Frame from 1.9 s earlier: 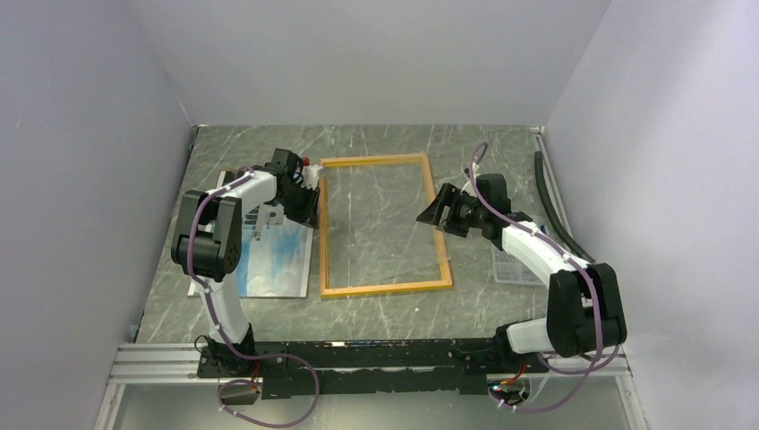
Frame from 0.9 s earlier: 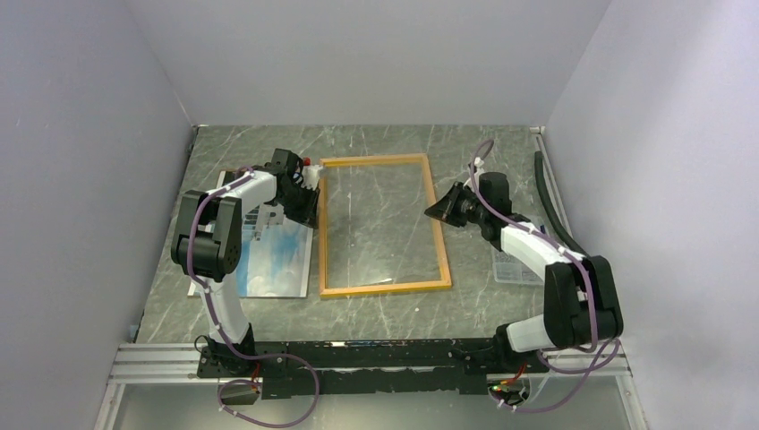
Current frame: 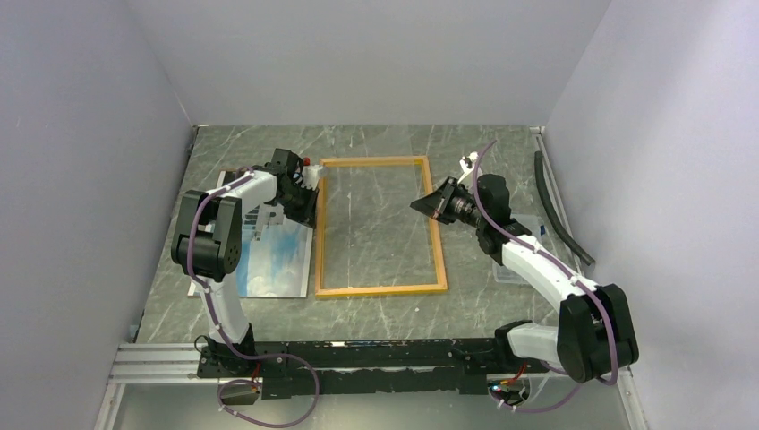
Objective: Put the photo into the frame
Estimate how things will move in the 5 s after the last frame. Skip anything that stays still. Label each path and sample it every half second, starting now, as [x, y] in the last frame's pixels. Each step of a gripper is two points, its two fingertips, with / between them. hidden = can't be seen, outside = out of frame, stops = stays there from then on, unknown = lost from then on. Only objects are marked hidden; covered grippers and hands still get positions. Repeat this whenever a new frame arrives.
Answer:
robot's right gripper: [412, 204]/[412, 204] [402, 202]/[403, 202] [399, 199]/[399, 199] [399, 199]/[399, 199] [402, 201]/[402, 201] [392, 197]/[392, 197] [391, 203]/[391, 203] [394, 199]/[394, 199] [406, 210]/[406, 211] stops

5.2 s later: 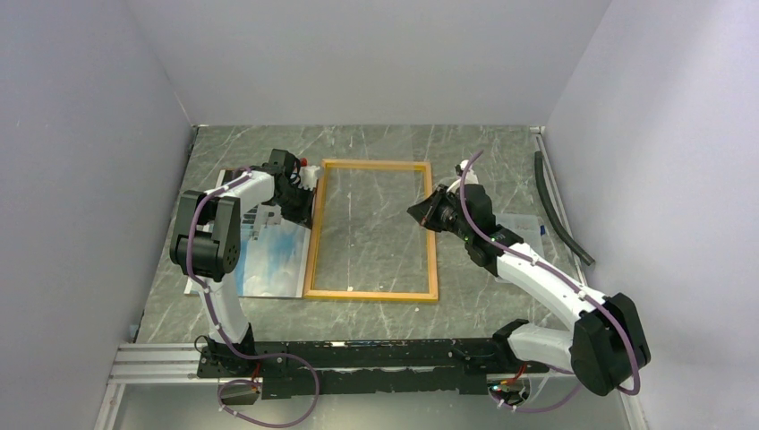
robot's right gripper: [410, 208]/[411, 208] [408, 210]/[408, 210] [398, 201]/[398, 201] [397, 201]/[397, 201] [399, 202]/[399, 202] [396, 203]/[397, 204] [406, 208]/[406, 208] [408, 217]/[408, 217] [403, 221]/[422, 229] [404, 222]/[428, 229] [407, 220]/[435, 228]

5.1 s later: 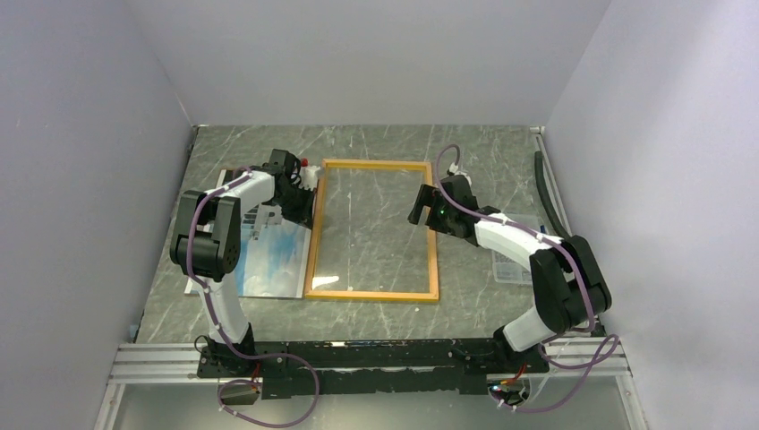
wooden picture frame: [374, 227] [376, 226] [383, 225] [390, 225] stops
clear plastic sheet: [374, 226] [376, 226] [383, 225] [390, 225] stops
robot's left gripper: [313, 227]/[313, 227] [315, 228]/[315, 228] [329, 222]/[329, 222] [218, 185]/[238, 185] [197, 241]/[211, 241] [184, 242]/[198, 241] [193, 245]/[202, 244] [198, 245]/[203, 245] [200, 245]/[203, 245] [201, 245]/[203, 244] [209, 246]/[210, 246]
robot's right gripper: [410, 217]/[439, 226] [417, 217]/[445, 227] [418, 216]/[447, 227] [308, 217]/[341, 217] [289, 243]/[321, 240] [292, 242]/[323, 239] [289, 232]/[320, 233] [284, 226]/[313, 232] [276, 217]/[303, 224] [275, 220]/[298, 226] [290, 222]/[292, 222]

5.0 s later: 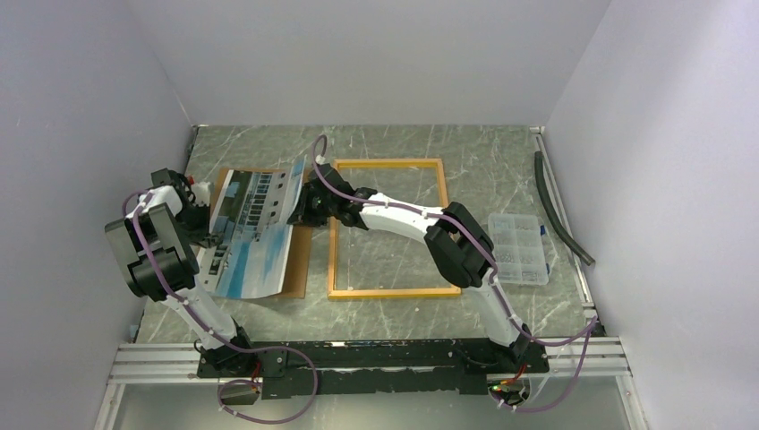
photo of building and sky: [254, 228] [297, 202] [363, 169] [405, 177] [398, 217] [399, 224] stops
robot's left gripper: [208, 246]/[210, 246] [199, 241]/[216, 239] [182, 216]/[211, 214] [197, 224]/[224, 222] [198, 226]/[224, 223] stops
robot's right gripper: [289, 221]/[291, 222] [309, 215]/[309, 215] [387, 158]/[388, 158] [402, 186]/[403, 186] [369, 230]/[369, 229] [361, 223]/[361, 223] [356, 218]/[356, 218] [376, 219]/[377, 219] [373, 214]/[373, 214] [370, 217]/[370, 217] [354, 219]/[374, 225]

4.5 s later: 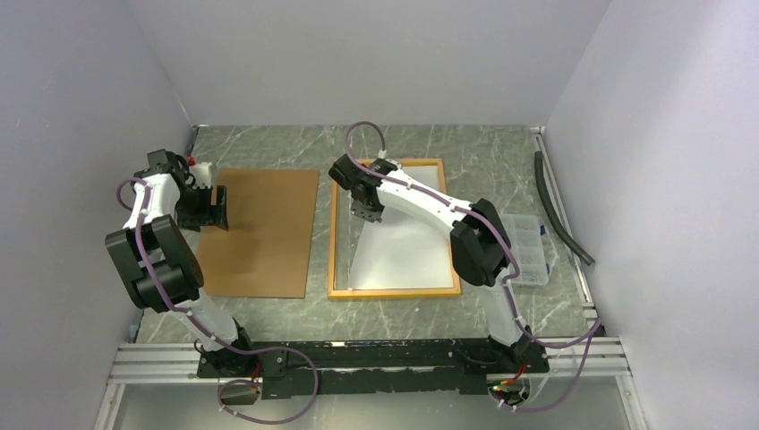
brown backing board: [259, 230] [259, 230] [259, 230] [259, 230] [259, 230] [259, 230] [258, 230] [255, 225] [251, 215] [259, 207] [276, 199]
robot's left gripper: [202, 230]/[228, 228] [200, 229]/[228, 228] [198, 229]/[228, 228] [182, 230]/[213, 227] [176, 241]/[197, 239] [176, 242]/[191, 240] [190, 239]/[199, 239] [196, 239]/[201, 239] [200, 237]/[205, 238] [219, 238]/[224, 238] [214, 201]/[241, 207]
robot's right gripper: [370, 217]/[370, 217] [353, 219]/[375, 225] [341, 213]/[373, 219] [316, 213]/[350, 214] [289, 242]/[322, 240] [292, 237]/[324, 239] [285, 229]/[316, 235] [282, 221]/[309, 232] [270, 195]/[292, 206] [263, 199]/[281, 208] [294, 209]/[295, 209]

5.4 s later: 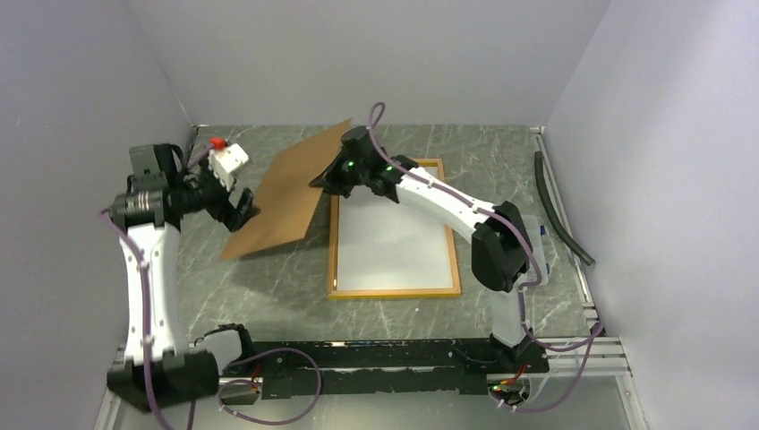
brown backing board: [288, 194] [304, 163] [303, 167] [312, 174] [321, 181] [323, 195] [314, 201] [309, 203] [298, 198] [303, 181] [320, 166]
robot's left gripper: [236, 181]/[259, 208] [249, 196]/[265, 234] [250, 202]/[254, 212] [248, 193]/[248, 193] [256, 194]/[256, 194] [267, 212]/[267, 212] [268, 210]/[268, 210] [268, 208]/[268, 208] [263, 188]/[266, 197] [222, 116]/[255, 152] [181, 81]/[225, 100]
robot's right gripper: [311, 184]/[312, 185] [321, 162]/[321, 162] [310, 170]/[310, 171] [312, 167]/[332, 184] [387, 207]/[401, 165] [365, 202]/[369, 166] [352, 207]/[351, 186] [343, 201]/[342, 180] [339, 188]/[339, 187] [328, 171]/[328, 170] [361, 125]/[362, 125]

